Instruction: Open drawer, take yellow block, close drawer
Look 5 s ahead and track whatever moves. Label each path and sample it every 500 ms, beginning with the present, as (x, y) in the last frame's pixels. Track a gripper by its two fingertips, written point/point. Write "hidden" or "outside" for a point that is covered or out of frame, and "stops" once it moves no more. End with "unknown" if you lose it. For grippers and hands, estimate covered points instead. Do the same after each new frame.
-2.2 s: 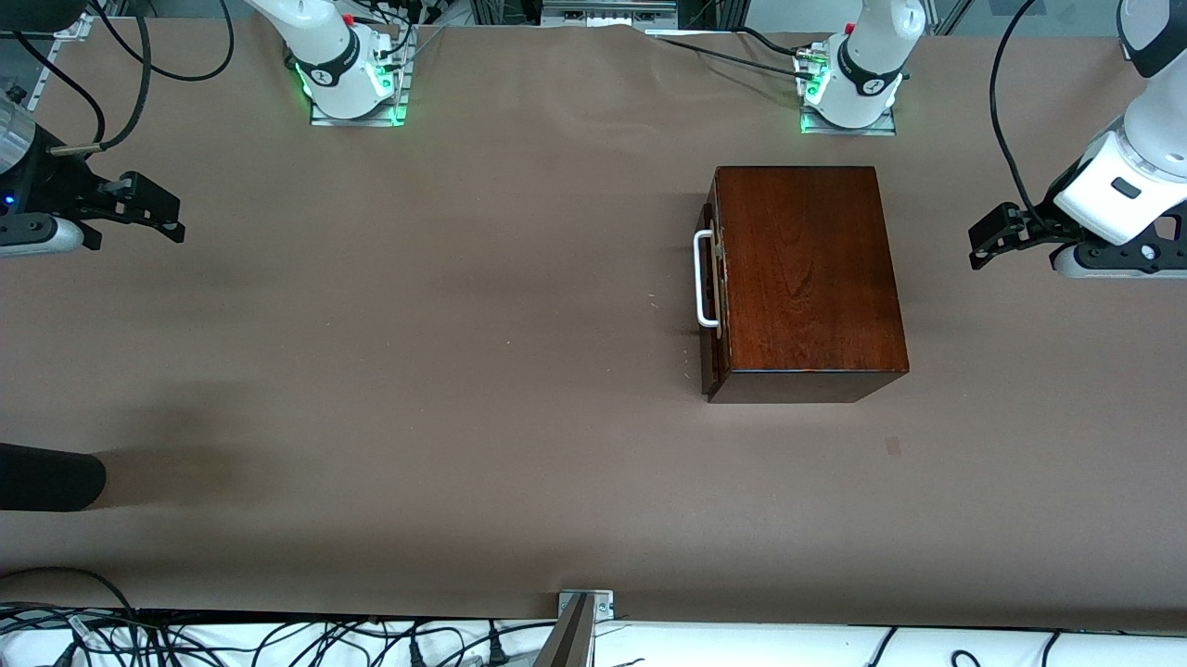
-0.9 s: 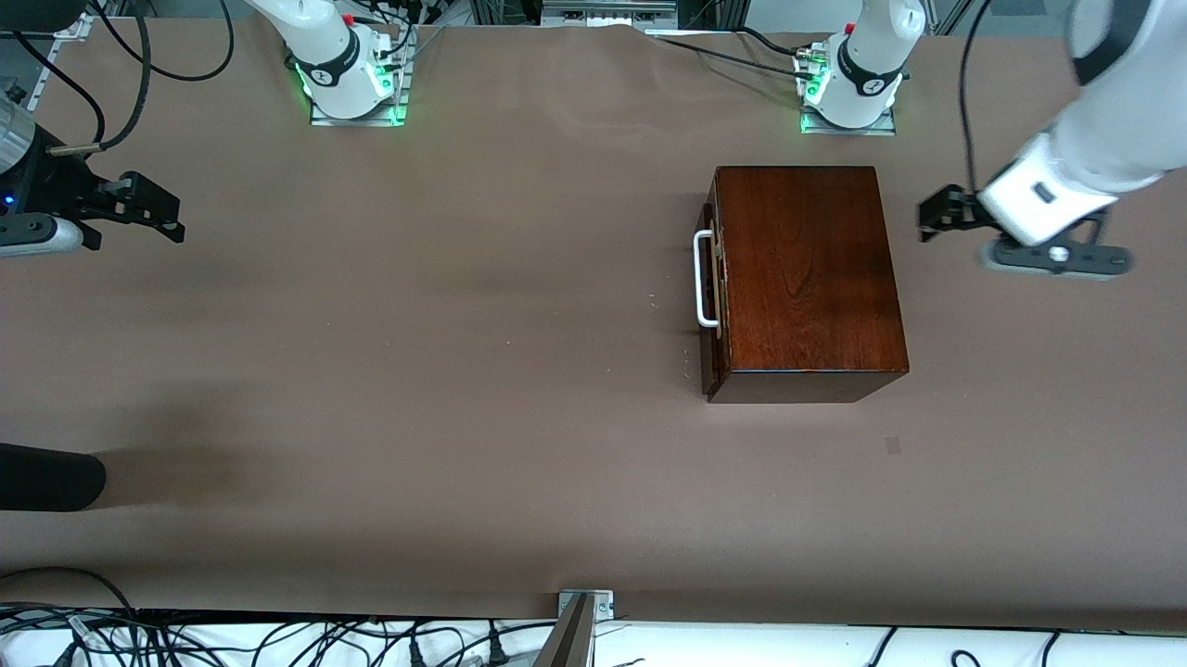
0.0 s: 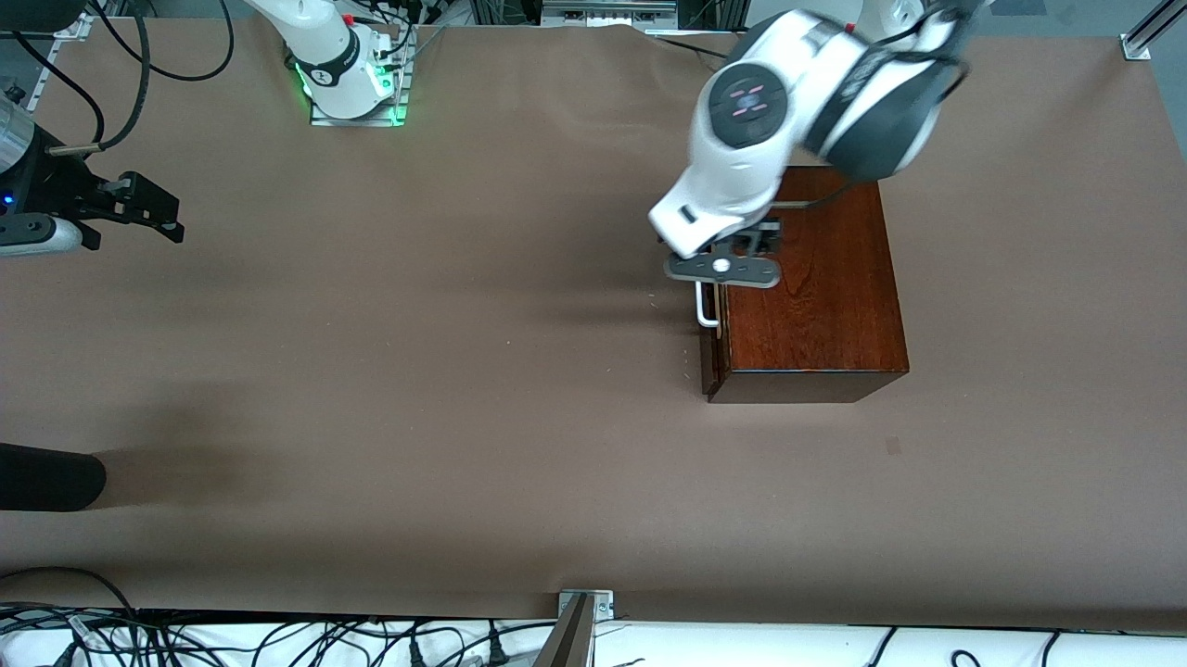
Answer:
wooden drawer with white handle: (783, 280) (783, 280) (783, 280) (776, 280) (765, 280) (726, 280) (705, 280) stops
robot's left gripper: (684, 243)/(747, 249) (660, 253)/(714, 254) (659, 265)/(710, 264) (653, 274)/(703, 274) (634, 270)/(683, 270) (597, 267)/(647, 268) (556, 253)/(609, 256) (621, 242)/(683, 246) (781, 246)/(855, 254) (935, 248)/(1014, 259) (999, 247)/(1080, 254)
robot's right gripper: (101, 242)/(177, 236) (101, 242)/(177, 236) (101, 242)/(177, 236) (101, 242)/(177, 236) (101, 242)/(177, 236) (101, 242)/(177, 236) (101, 242)/(177, 236) (101, 242)/(177, 236) (101, 242)/(177, 236) (113, 247)/(188, 240) (223, 251)/(292, 230)

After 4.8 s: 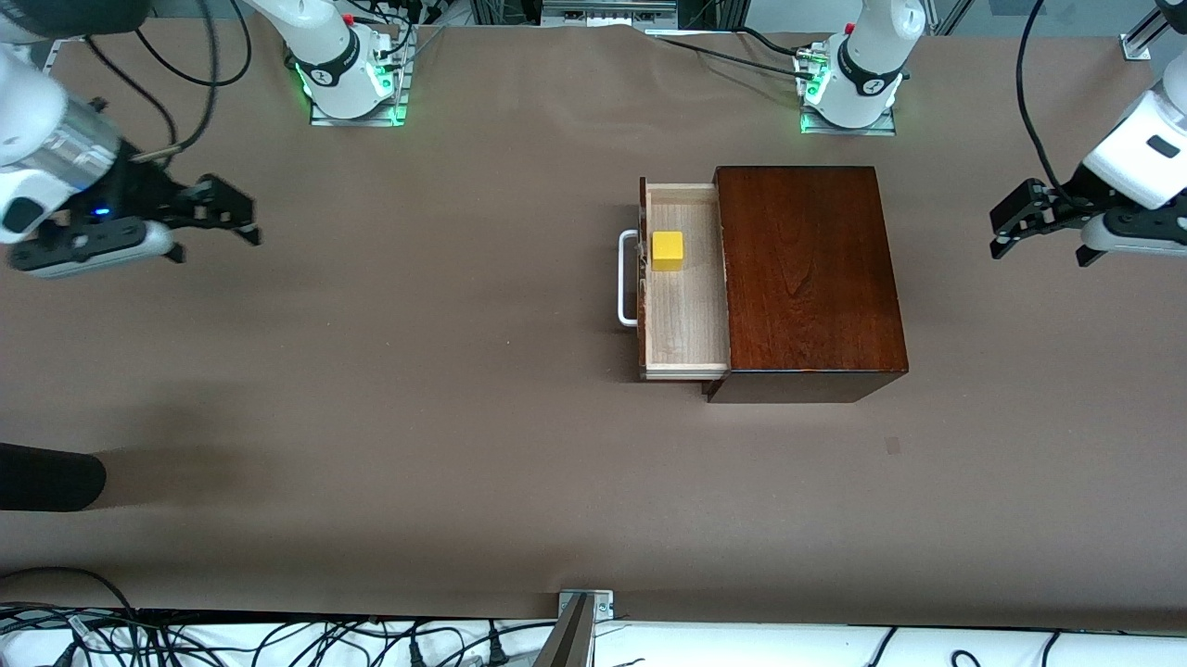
yellow block: (668, 250) (668, 250) (668, 250) (668, 250) (668, 250) (668, 250) (668, 253) (668, 257) (645, 271) (536, 326) (414, 375)
robot's right gripper: (184, 255)/(254, 240) (332, 234)/(394, 201) (462, 211)/(513, 168) (590, 223)/(625, 176) (655, 250)/(672, 203) (663, 276)/(665, 229) (665, 277)/(665, 232) (664, 276)/(663, 249) (661, 273)/(661, 245) (568, 314)/(580, 282) (388, 394)/(416, 364)

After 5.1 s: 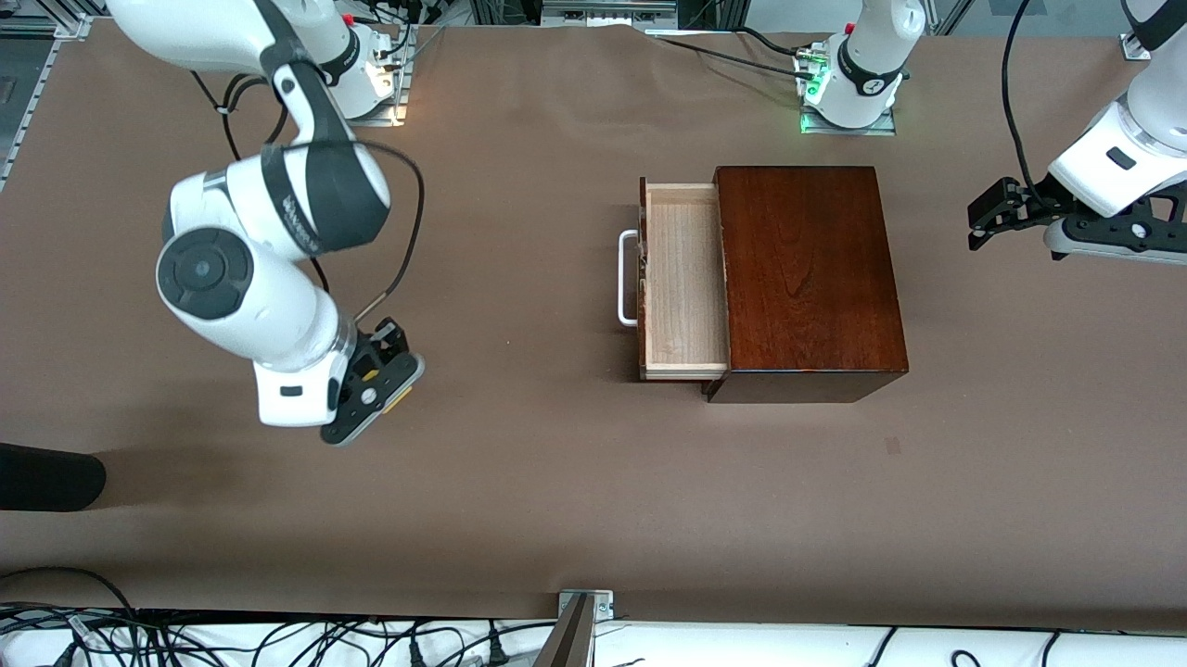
wooden drawer with white handle: (705, 280) (705, 280) (705, 280) (705, 280) (705, 280) (721, 280) (748, 280) (775, 280) stops
yellow block: (377, 387) (369, 375) (383, 362) (386, 355) (388, 349) stops
robot's left gripper: (977, 241)/(1054, 250) (937, 214)/(1010, 231) (796, 159)/(847, 205) (697, 188)/(720, 249) (615, 234)/(607, 289) (622, 255)/(610, 304) (655, 257)/(644, 307) (707, 251)/(700, 303) (729, 227)/(736, 285) (829, 225)/(882, 277) (906, 256)/(983, 279)
robot's right gripper: (366, 398)/(395, 371) (356, 376)/(387, 363) (366, 358)/(395, 353) (374, 347)/(402, 345) (339, 351)/(391, 346) (243, 282)/(311, 273) (184, 256)/(254, 247) (168, 255)/(238, 247) (157, 251)/(228, 245) (152, 262)/(223, 256) (151, 264)/(223, 258)

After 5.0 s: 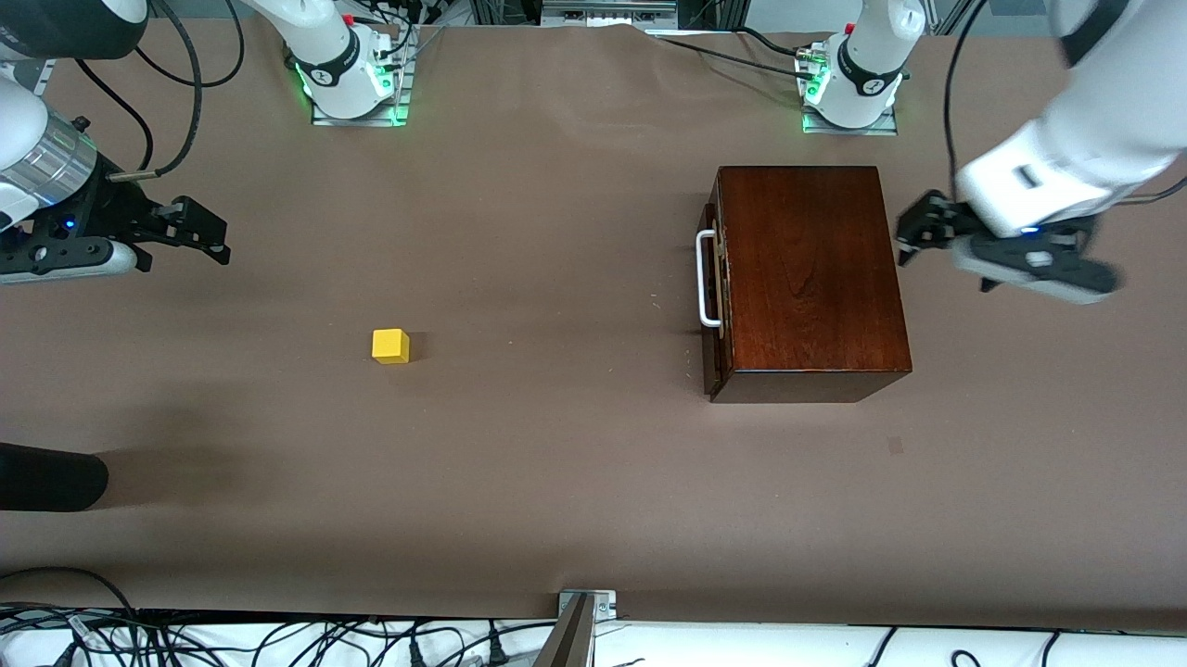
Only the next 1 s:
robot's left gripper: (905, 255)/(982, 279) (975, 217)/(1052, 224) (953, 209)/(1029, 216)

